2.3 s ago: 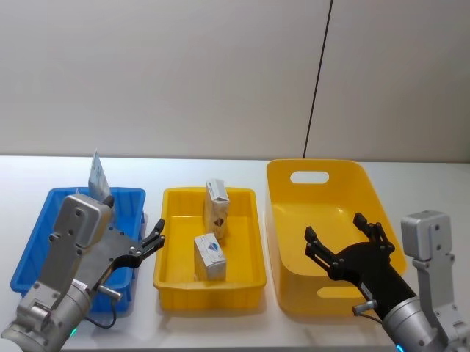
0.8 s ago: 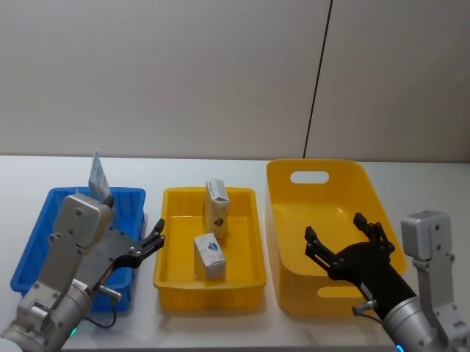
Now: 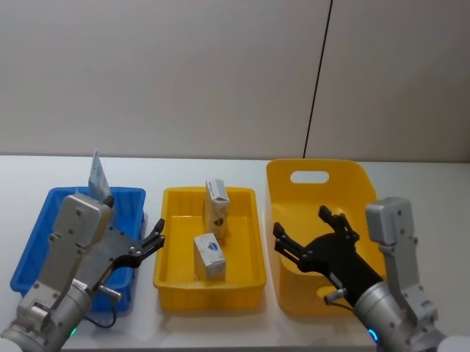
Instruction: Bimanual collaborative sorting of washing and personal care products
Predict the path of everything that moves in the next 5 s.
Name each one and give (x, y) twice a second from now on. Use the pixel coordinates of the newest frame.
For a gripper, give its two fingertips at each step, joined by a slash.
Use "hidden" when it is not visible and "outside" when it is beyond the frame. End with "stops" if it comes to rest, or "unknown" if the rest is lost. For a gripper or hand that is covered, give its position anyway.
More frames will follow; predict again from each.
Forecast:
white soap box with blue logo: (210, 260) (210, 260) (210, 260) (210, 260) (210, 260) (210, 260) (211, 260) (210, 252) (219, 222) (241, 211) (282, 231)
robot's right gripper: (275, 225)/(319, 208) (241, 220)/(283, 201) (211, 228)/(251, 210) (189, 242)/(229, 224) (181, 254)/(222, 237) (183, 262)/(224, 246) (196, 255)/(222, 245) (204, 245)/(217, 240) (205, 213)/(219, 207) (240, 180)/(255, 175) (304, 175)/(321, 172)

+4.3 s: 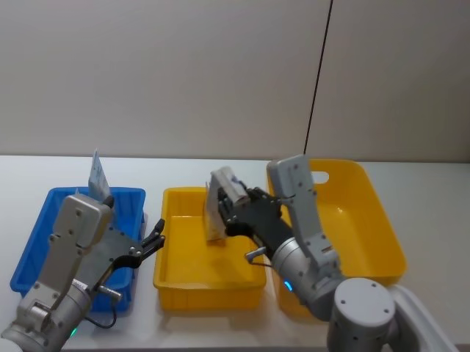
white soap box with blue logo: (224, 203) (266, 223) (307, 243) (349, 263) (316, 270) (310, 272) stops
robot's left gripper: (114, 200)/(161, 223) (114, 200)/(161, 223) (114, 200)/(161, 223) (114, 200)/(161, 223) (114, 200)/(161, 223) (113, 199)/(161, 223) (95, 188)/(144, 210) (68, 188)/(120, 206) (54, 206)/(105, 219) (55, 216)/(104, 225) (70, 221)/(103, 225)
robot's right gripper: (222, 189)/(236, 184) (278, 173)/(293, 169) (339, 186)/(355, 184) (352, 200)/(384, 196) (347, 202)/(398, 195) stops

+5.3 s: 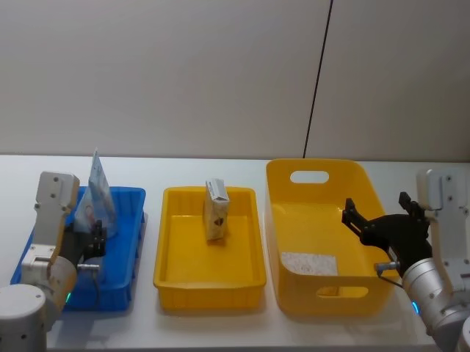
light blue tube with red logo: (89, 235) (90, 223) (93, 178) (116, 144) (150, 127) (180, 127) (203, 132) (213, 134) stops
robot's left gripper: (79, 223)/(97, 225) (84, 209)/(95, 211) (86, 160)/(98, 163) (107, 123)/(119, 128) (146, 109)/(157, 115) (191, 114)/(200, 121) (208, 118)/(217, 125) (213, 119)/(222, 126) stops
robot's right gripper: (349, 201)/(400, 194) (349, 201)/(400, 194) (349, 201)/(400, 194) (349, 201)/(400, 194) (349, 201)/(400, 194) (347, 201)/(398, 194) (324, 202)/(373, 189) (291, 203)/(337, 181) (263, 201)/(306, 170) (248, 193)/(289, 158) (233, 183)/(273, 148)

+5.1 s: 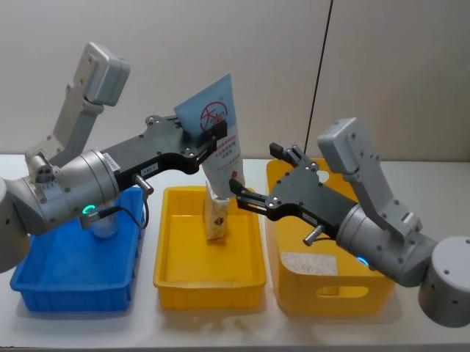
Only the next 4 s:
light blue tube with red logo: (217, 135) (217, 135) (218, 134) (225, 132) (242, 127) (259, 122) (301, 123) (355, 142) (373, 238)
robot's left gripper: (215, 119)/(224, 127) (215, 119)/(224, 127) (215, 119)/(224, 127) (213, 116)/(229, 129) (205, 108)/(238, 137) stops
robot's right gripper: (230, 183)/(269, 147) (210, 182)/(246, 146) (202, 174)/(228, 147) (205, 162)/(220, 146) (212, 152)/(221, 143) (244, 139)/(252, 134) (289, 138)/(298, 134) (338, 152)/(355, 147) (365, 171)/(406, 164)

